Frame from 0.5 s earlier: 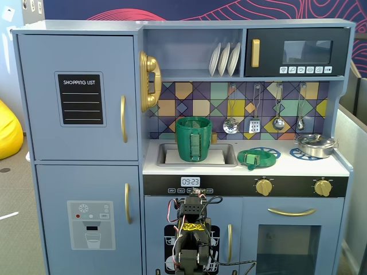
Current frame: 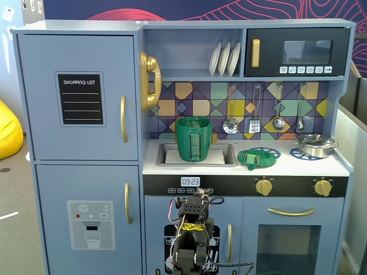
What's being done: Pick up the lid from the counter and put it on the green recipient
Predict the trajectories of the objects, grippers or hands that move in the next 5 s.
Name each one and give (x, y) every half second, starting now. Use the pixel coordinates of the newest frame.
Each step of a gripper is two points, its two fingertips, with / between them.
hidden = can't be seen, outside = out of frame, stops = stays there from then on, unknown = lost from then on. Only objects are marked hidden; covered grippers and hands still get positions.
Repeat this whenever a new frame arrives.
green round lid: (256, 158) (256, 158) (256, 158) (255, 158) (254, 157) (243, 129) (211, 117) (196, 115) (192, 117) (193, 120) (193, 122)
black robot gripper: (198, 207)/(205, 207) (220, 185)/(230, 185) (241, 164)/(255, 164) (246, 158)/(259, 158) (246, 156)/(257, 156) (237, 129)/(247, 130) (206, 116)/(216, 116) (191, 114)/(201, 114) (187, 115)/(198, 115) (188, 118)/(200, 118) (187, 129)/(202, 129)

